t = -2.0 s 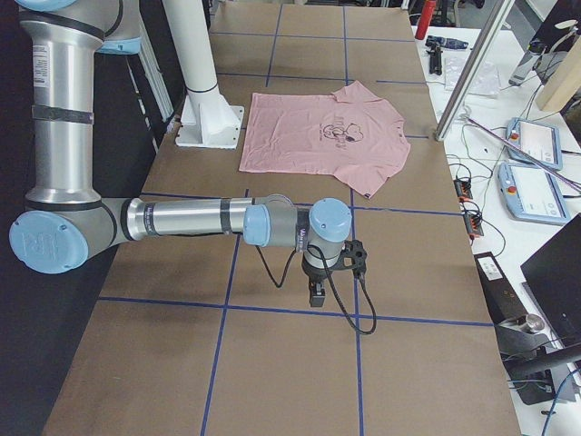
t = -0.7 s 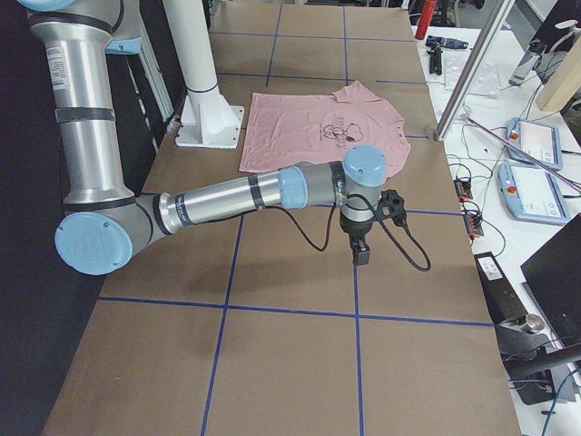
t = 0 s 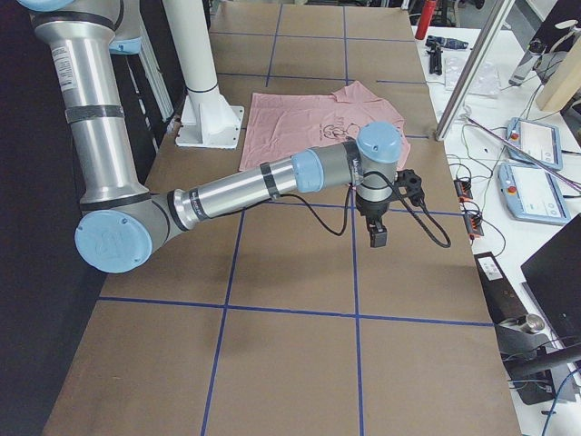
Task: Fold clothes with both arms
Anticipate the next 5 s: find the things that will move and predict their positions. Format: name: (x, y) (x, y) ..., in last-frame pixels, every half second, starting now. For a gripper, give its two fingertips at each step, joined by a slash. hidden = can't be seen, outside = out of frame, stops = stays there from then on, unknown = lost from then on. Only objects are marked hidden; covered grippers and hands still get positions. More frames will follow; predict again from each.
robot's left gripper: outside (377, 2)/(370, 7) (376, 16)/(369, 22) stops
robot's right gripper: (365, 216)/(375, 244) (385, 182)/(394, 209) (398, 154)/(403, 176) (383, 160)/(385, 179) (375, 174)/(377, 189) (372, 185)/(373, 197) (370, 188)/(371, 199) (367, 189)/(367, 199) (366, 191)/(367, 200) (367, 191)/(367, 198) (369, 188)/(369, 188)

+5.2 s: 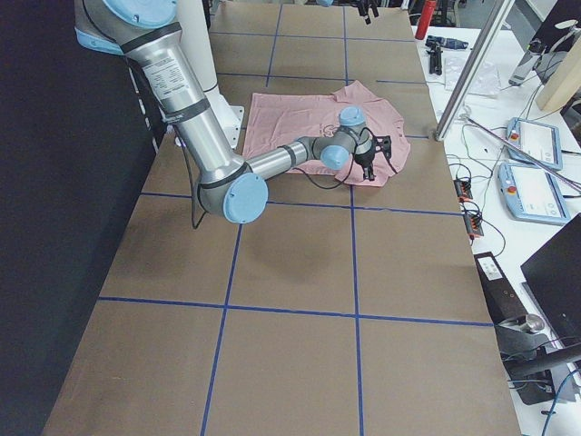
robot's left gripper: (376, 20)/(368, 27) (376, 20)/(368, 27) (376, 20)/(368, 27) (376, 22)/(368, 28) (376, 37)/(373, 43) (371, 58)/(369, 67) (361, 74)/(361, 81) (359, 78)/(359, 85) (357, 82)/(357, 88) stops
robot's right gripper: (372, 181)/(372, 181) (373, 150)/(373, 150) (367, 147)/(367, 147) (371, 134)/(371, 141) (392, 130)/(397, 145) (399, 149)/(407, 167) (398, 153)/(406, 171) stops

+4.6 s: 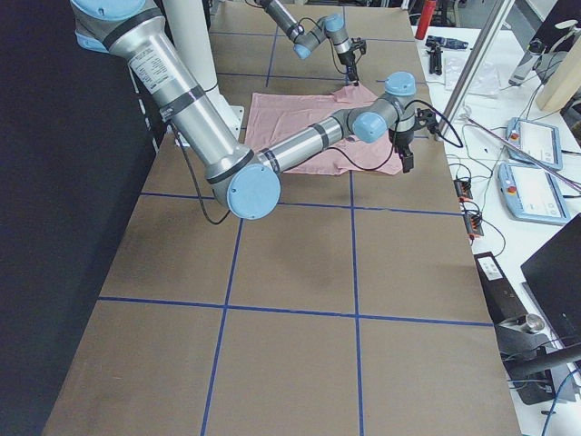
robot's left gripper: (357, 83)/(356, 88) (356, 85)/(356, 88) (357, 86)/(357, 86) (361, 86)/(361, 86) (366, 99)/(366, 99) (366, 100)/(367, 103) (343, 88)/(343, 96) (305, 87)/(303, 93) (274, 92)/(273, 100) (267, 88)/(265, 96) (262, 91)/(261, 98)
robot's right gripper: (398, 153)/(406, 172) (398, 154)/(406, 172) (398, 154)/(406, 172) (398, 153)/(406, 171) (397, 153)/(406, 171) (396, 148)/(404, 167) (366, 132)/(369, 152) (306, 125)/(300, 143) (270, 125)/(263, 142) (264, 125)/(257, 143) (263, 124)/(257, 142)

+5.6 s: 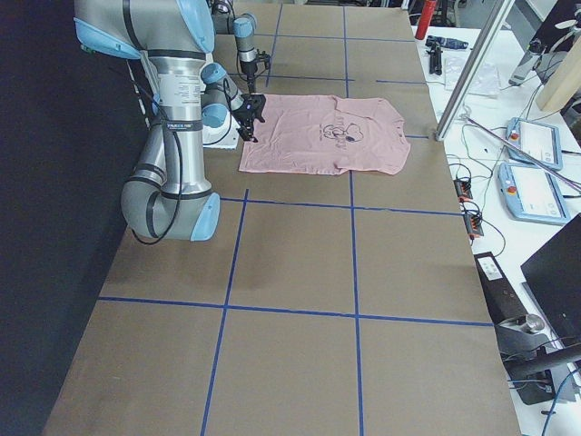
robot's right gripper: (263, 124)/(257, 142) (263, 123)/(257, 142) (264, 123)/(257, 141) (263, 132)/(256, 149) (254, 152)/(248, 166) (249, 158)/(244, 170) (248, 161)/(243, 172) (249, 162)/(244, 173) (248, 165)/(247, 168) (249, 165)/(249, 166) (258, 152)/(258, 152)

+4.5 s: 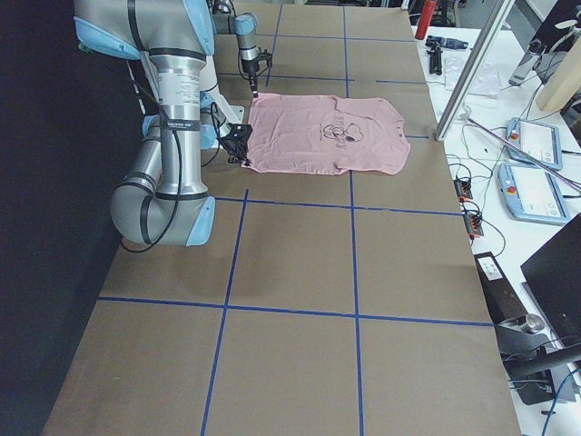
pink t-shirt: (325, 134) (324, 130) (324, 125) (314, 122) (309, 123) (319, 127) (327, 129) (329, 131) stops
robot's left gripper: (257, 99)/(257, 99) (257, 90)/(257, 90) (261, 70)/(261, 70) (249, 46)/(249, 46) (264, 58)/(264, 58) (298, 62)/(298, 63) (330, 67)/(330, 68) (349, 82)/(349, 82) (353, 90)/(353, 90) (353, 90)/(354, 92) (343, 76)/(341, 83)
robot's right gripper: (249, 165)/(249, 166) (258, 152)/(258, 152) (266, 129)/(266, 130) (247, 104)/(247, 104) (267, 108)/(267, 108) (307, 111)/(306, 111) (343, 125)/(342, 125) (368, 146)/(368, 146) (373, 160)/(373, 160) (374, 157)/(371, 163) (370, 138)/(369, 154)

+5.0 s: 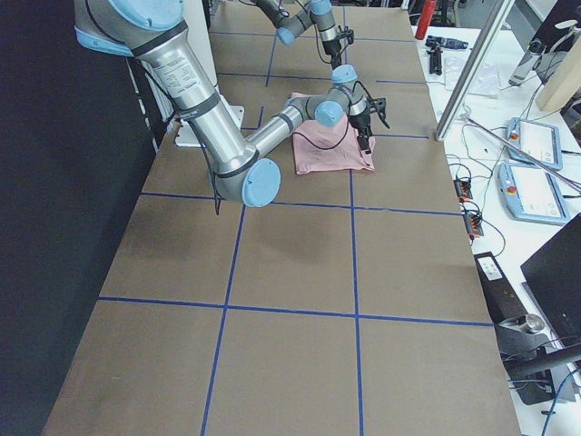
pink t-shirt: (332, 134) (332, 134) (332, 134) (332, 134) (332, 134) (332, 133) (334, 130) (344, 122) (351, 119) (358, 115) (364, 112)
robot's left gripper: (340, 75)/(339, 83) (312, 86)/(312, 92) (299, 95)/(299, 99) (297, 95)/(297, 100) (293, 98)/(293, 102) (291, 100)/(291, 100) (303, 93)/(303, 94) (343, 81)/(343, 81) (384, 83)/(384, 83) (392, 75)/(391, 80) (392, 60)/(388, 71)
robot's right gripper: (370, 138)/(369, 154) (370, 138)/(371, 155) (370, 138)/(371, 155) (370, 138)/(371, 156) (370, 139)/(371, 156) (370, 139)/(372, 156) (370, 139)/(372, 156) (370, 139)/(372, 156) (370, 139)/(372, 156) (370, 136)/(370, 154) (362, 124)/(358, 140)

